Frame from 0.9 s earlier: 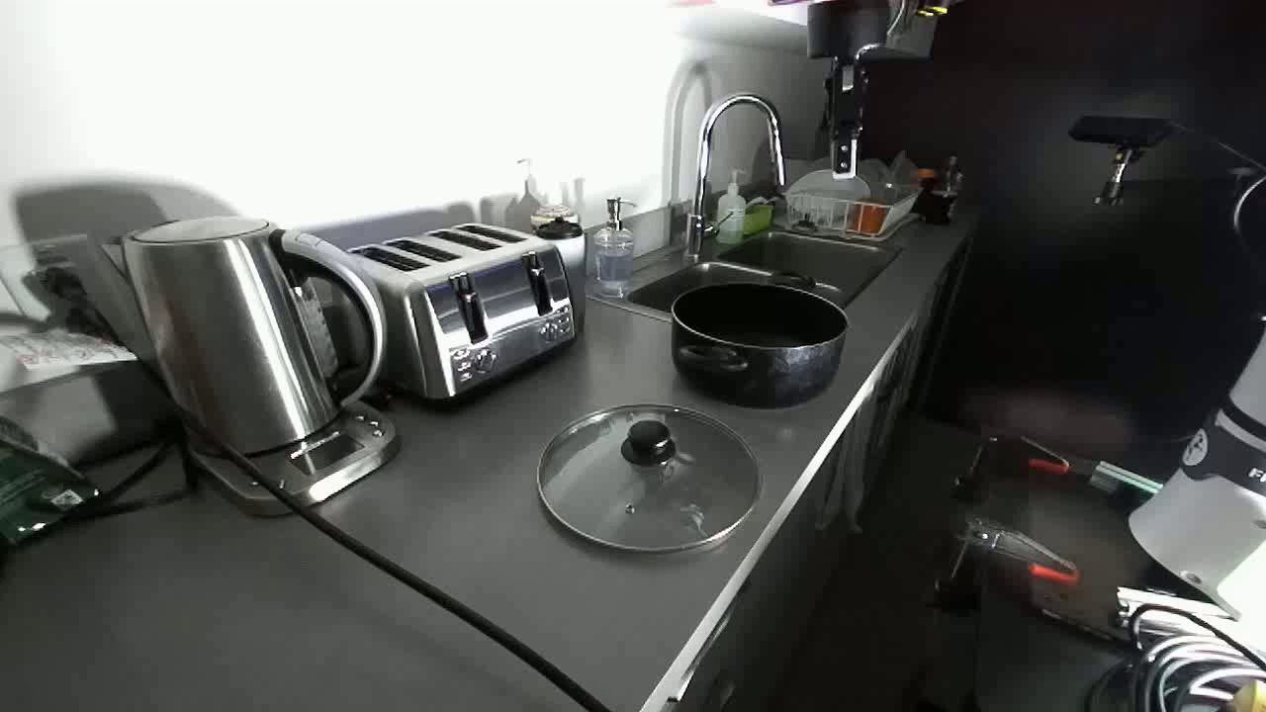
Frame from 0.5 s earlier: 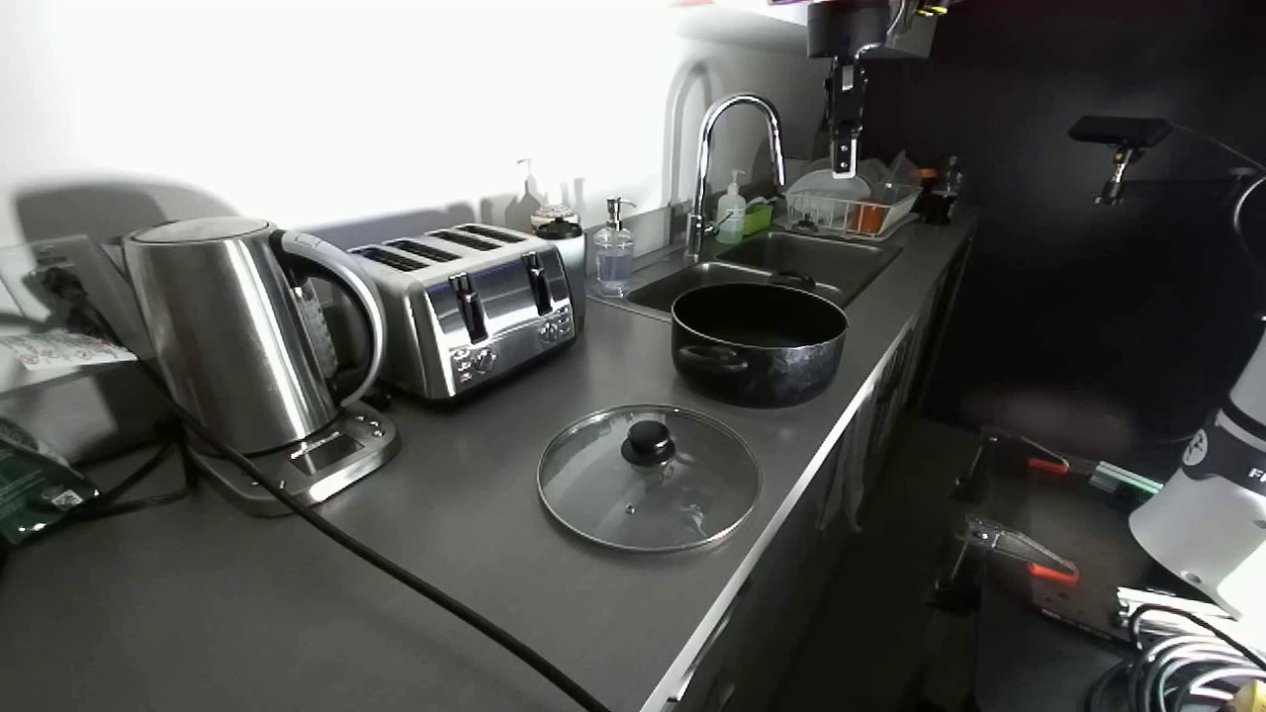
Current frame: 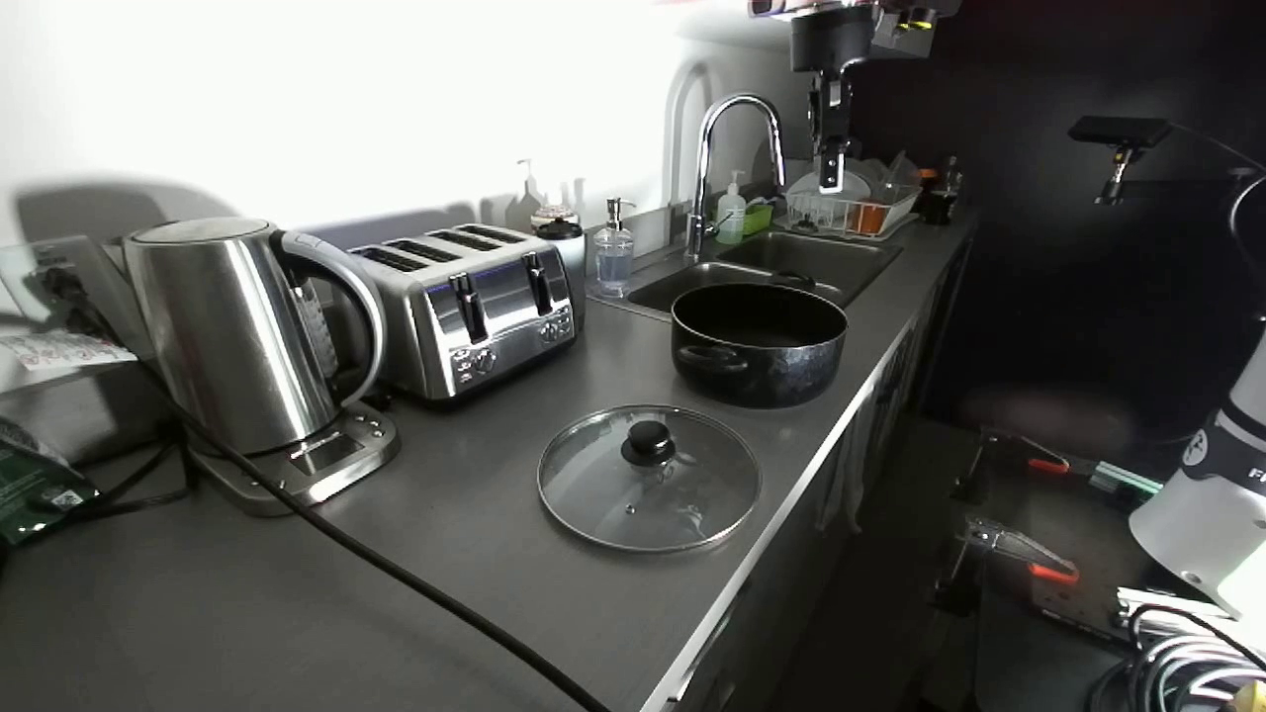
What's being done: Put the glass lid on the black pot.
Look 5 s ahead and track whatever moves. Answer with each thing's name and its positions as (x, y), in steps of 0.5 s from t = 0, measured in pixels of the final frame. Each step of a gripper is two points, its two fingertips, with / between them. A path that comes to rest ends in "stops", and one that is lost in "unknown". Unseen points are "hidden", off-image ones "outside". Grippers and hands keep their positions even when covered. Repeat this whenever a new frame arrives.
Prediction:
glass lid with black knob: (649, 475) (649, 475) (649, 475) (649, 475) (649, 475) (649, 475) (649, 475) (649, 475) (645, 483) (641, 477) (648, 406)
black robot gripper: (821, 176)/(831, 192) (770, 213)/(791, 233) (733, 259)/(766, 282) (702, 309)/(749, 335) (671, 358)/(732, 387) (648, 399)/(713, 430) (636, 425)/(694, 453) (640, 444)/(667, 457) (637, 449)/(663, 461) (628, 432)/(670, 446) (638, 357)/(681, 372)

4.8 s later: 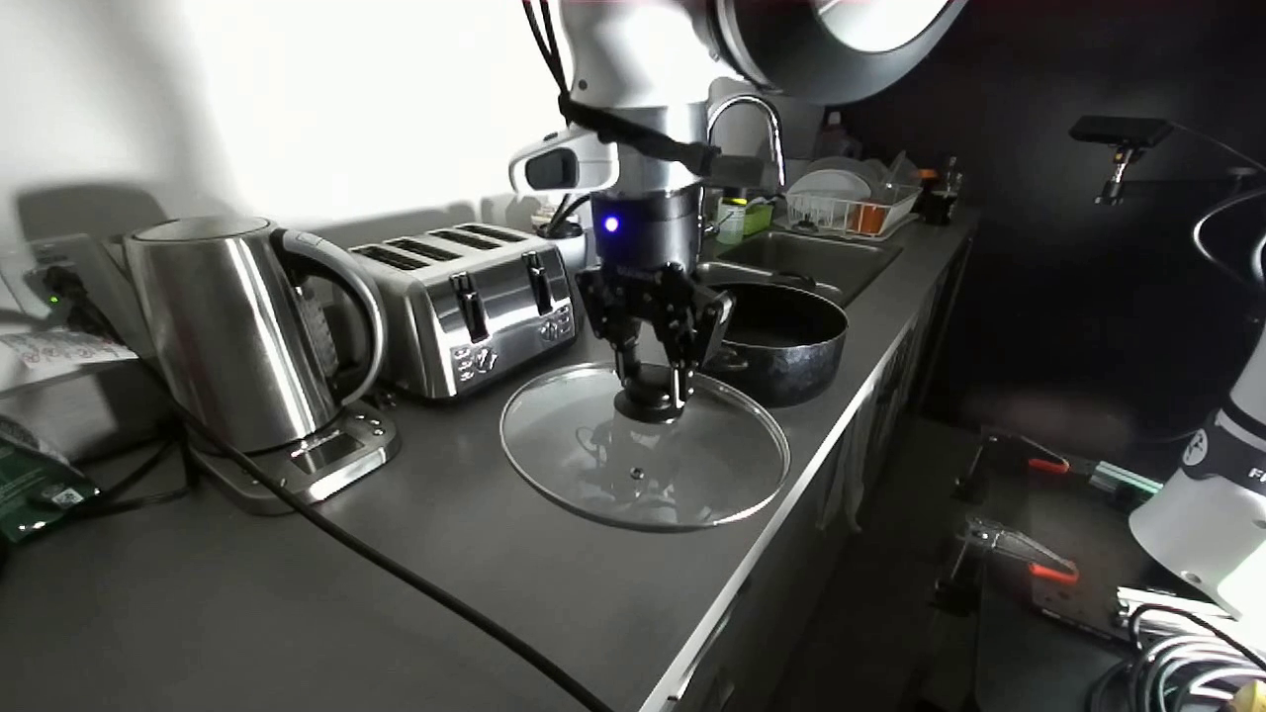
glass lid with black knob: (645, 443) (652, 350) (672, 301) (695, 295) (714, 294) (727, 297) (738, 300) (748, 304) (758, 307) stops
black robot gripper: (631, 392)/(678, 407) (650, 305)/(686, 319) (672, 269)/(696, 281) (693, 269)/(712, 280) (709, 271)/(726, 281) (724, 275)/(738, 285) (738, 279)/(749, 289) (748, 283)/(758, 293) (758, 287)/(766, 297) stops

